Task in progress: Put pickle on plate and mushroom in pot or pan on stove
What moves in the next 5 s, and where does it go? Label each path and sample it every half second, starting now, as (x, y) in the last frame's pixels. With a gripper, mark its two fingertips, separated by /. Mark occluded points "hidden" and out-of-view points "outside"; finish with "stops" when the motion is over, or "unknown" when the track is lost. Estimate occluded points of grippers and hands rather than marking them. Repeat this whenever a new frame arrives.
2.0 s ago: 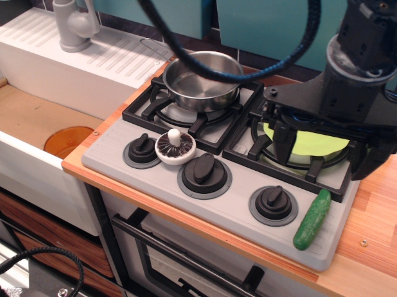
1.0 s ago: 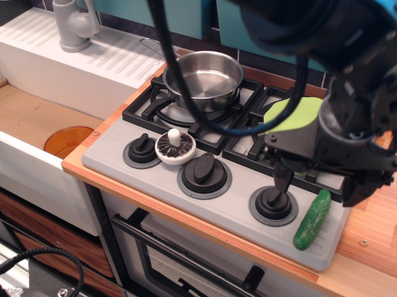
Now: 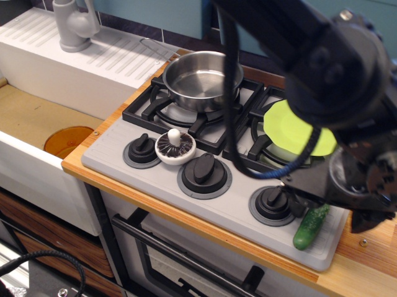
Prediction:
green pickle: (313, 220) (314, 221) (327, 239) (332, 206) (310, 111) (294, 90) (299, 98) (316, 124) (323, 131) stops
black robot gripper: (297, 217)/(354, 233) (300, 217)/(348, 230) (312, 232)/(341, 239) (316, 202)/(347, 210) (295, 113)/(323, 121) (281, 93)/(305, 101) (286, 101)/(310, 108) (285, 115)/(331, 131) (256, 77)/(311, 98) (221, 43)/(276, 66) (210, 45)/(267, 66)

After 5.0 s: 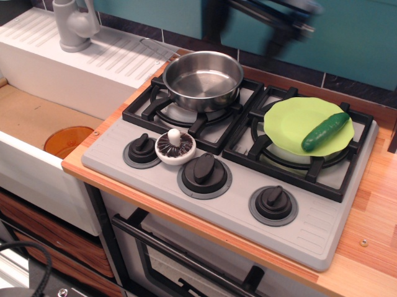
white and brown mushroom: (176, 147) (176, 147) (176, 147) (176, 147) (176, 147) (174, 145) (175, 144) (175, 145) (172, 148) (165, 140) (154, 61)
black robot gripper: (210, 45)/(267, 66) (172, 42)/(220, 67) (159, 69)/(207, 95) (153, 111)/(199, 133) (145, 137)/(192, 156) (144, 145)/(192, 162) (150, 140)/(197, 157) (149, 141)/(199, 157) (146, 145)/(195, 159) (139, 138)/(190, 150) (127, 54)/(180, 74)

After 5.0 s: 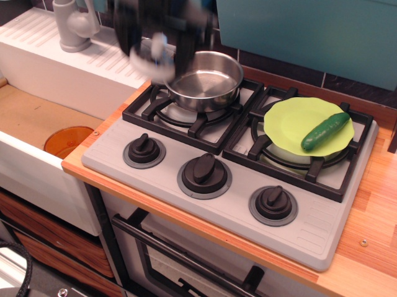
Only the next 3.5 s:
white and brown mushroom: (154, 61) (172, 28) (203, 30) (207, 47) (210, 64) (196, 81) (198, 82) (199, 82)
black robot gripper: (127, 54)/(180, 74) (147, 25)/(196, 42) (179, 26)/(225, 41) (184, 40)/(230, 54) (189, 54)/(235, 68) (181, 49)/(228, 63) (186, 38)/(239, 53) (222, 45)/(285, 62)

